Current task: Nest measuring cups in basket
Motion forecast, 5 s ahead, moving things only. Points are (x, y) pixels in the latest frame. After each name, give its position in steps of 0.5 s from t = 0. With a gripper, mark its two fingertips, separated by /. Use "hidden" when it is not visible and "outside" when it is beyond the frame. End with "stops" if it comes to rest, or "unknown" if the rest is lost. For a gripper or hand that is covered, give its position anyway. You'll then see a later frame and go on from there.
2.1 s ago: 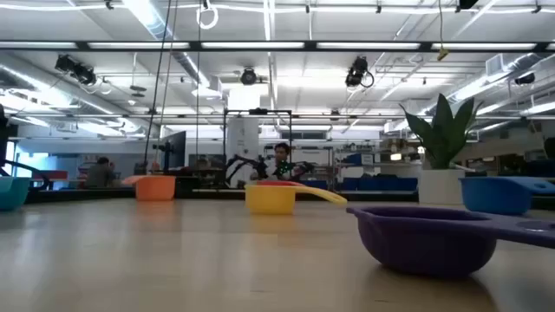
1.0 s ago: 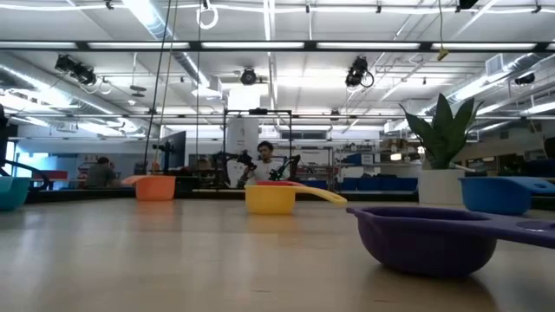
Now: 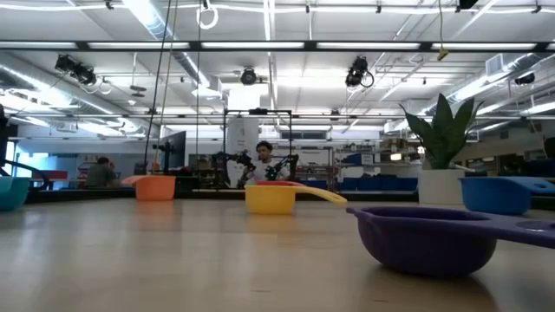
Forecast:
robot's left gripper: outside outside (157, 15)/(156, 12) (176, 16)/(176, 13) (177, 24)/(178, 22) (150, 11)/(151, 9) (134, 48)/(136, 47) (153, 60)/(155, 60) (151, 62)/(152, 61) (151, 84)/(159, 85) (158, 127)/(167, 130)

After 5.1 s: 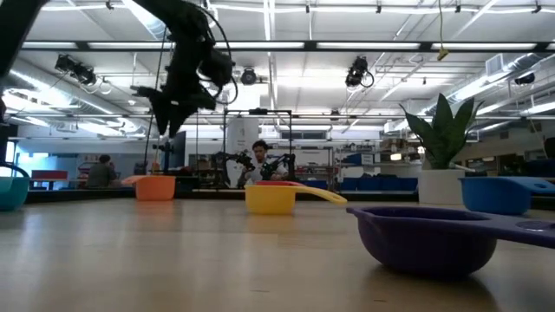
blue measuring cup: (500, 194) (500, 194) (500, 194) (500, 194) (500, 194) (500, 194) (500, 194) (501, 194) (485, 192) (413, 183) (382, 179)
robot's left gripper: (162, 137)/(171, 139) (164, 165)/(173, 169) (155, 164)/(163, 168) (189, 85)/(197, 85) outside outside stops
robot's right gripper: outside outside outside outside (381, 11)/(381, 16) (435, 71)/(443, 74) (470, 120)/(470, 120) (471, 172)/(464, 172) (468, 193)/(460, 192) (392, 164)/(391, 164) (384, 189)/(384, 189)

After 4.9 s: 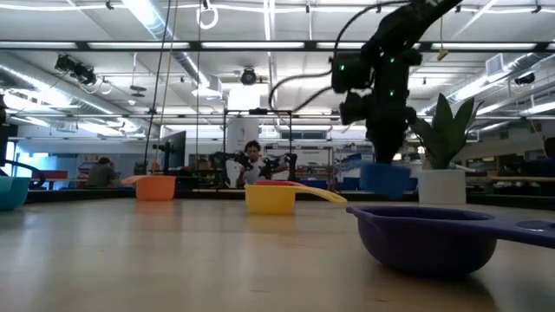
blue measuring cup: (383, 178) (378, 183) (372, 188) (369, 192) stops
robot's left gripper: outside outside outside (161, 25)/(172, 21) (155, 98)/(166, 98) (160, 146)/(171, 146) (155, 167)/(166, 167) (156, 190)/(166, 191) (177, 161)/(187, 162) (162, 169)/(172, 171) (159, 169)/(167, 172)
robot's right gripper: (381, 178)/(381, 178) (377, 193)/(376, 193) (361, 155)/(358, 157) (334, 75)/(333, 79) (321, 2)/(320, 8) outside stops

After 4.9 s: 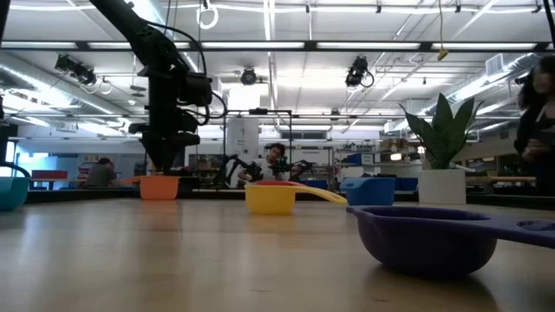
orange measuring cup: (157, 186) (157, 186) (150, 185) (151, 161) (155, 164) (160, 184) (188, 171) (190, 174) (188, 181) (186, 187) (186, 188)
robot's left gripper: (159, 169)/(166, 172) (158, 183)/(166, 186) (162, 187)/(163, 188) (170, 159)/(170, 159) (186, 161)/(187, 161) (189, 189)/(191, 189) (214, 164)/(219, 164) (207, 171)/(212, 171) (210, 171)/(211, 171) (208, 173)/(218, 173) (224, 109)/(233, 106)
robot's right gripper: outside outside outside outside outside outside outside/(337, 1) outside/(338, 2) outside/(338, 2) outside/(338, 2) (351, 6)/(346, 12)

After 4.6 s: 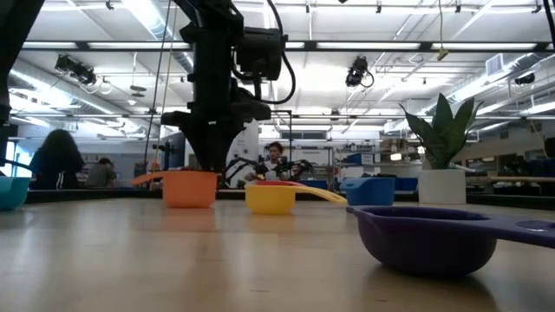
blue measuring cup: (369, 192) (369, 192) (369, 192) (369, 192) (369, 192) (368, 192) (359, 186) (327, 147) (297, 75) (281, 47) (280, 45)
robot's left gripper: (206, 172)/(217, 172) (222, 94)/(231, 92) (191, 30)/(198, 25) (143, 3)/outside outside outside outside (114, 32)/(120, 28) (120, 126)/(128, 125) (115, 167)/(123, 166) (115, 179)/(122, 181)
robot's right gripper: outside/(340, 3) (352, 12)/(347, 18) (377, 63)/(369, 69) (376, 116)/(364, 120) (392, 166)/(379, 167) (380, 185)/(369, 183) (370, 192)/(364, 191) (327, 142)/(327, 142) (297, 61)/(297, 61) (282, 40)/(282, 40) (280, 38)/(280, 39)

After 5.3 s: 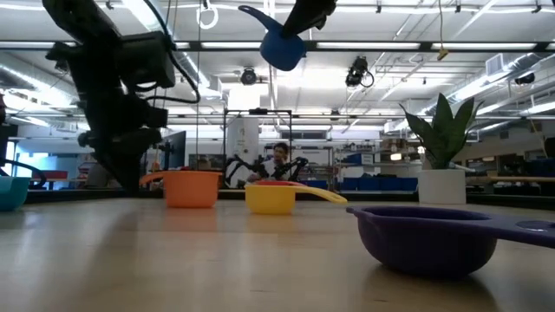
orange measuring cup: (188, 188) (199, 188) (199, 188) (199, 188) (201, 188) (206, 188) stops
blue measuring cup: (279, 45) (279, 44) (248, 70) (222, 98) (210, 133) (212, 157) (210, 173) (208, 182) stops
robot's left gripper: (133, 191)/(139, 193) (162, 189)/(169, 189) (133, 169)/(139, 166) (100, 134)/(105, 131) (83, 75)/(88, 71) (85, 59)/(89, 55) (83, 60)/(88, 56) (63, 61)/(66, 56) (78, 59)/(81, 53) (135, 58)/(138, 53) (199, 103)/(203, 101)
robot's right gripper: (280, 38)/(280, 39) (279, 37)/(279, 37) (252, 56)/(252, 56) (206, 82)/(206, 83) (197, 121)/(198, 121) (199, 146)/(200, 146) (191, 141)/(201, 147) (212, 76)/(215, 80) (258, 91)/(259, 92) (266, 97)/(269, 100) (280, 50)/(283, 52)

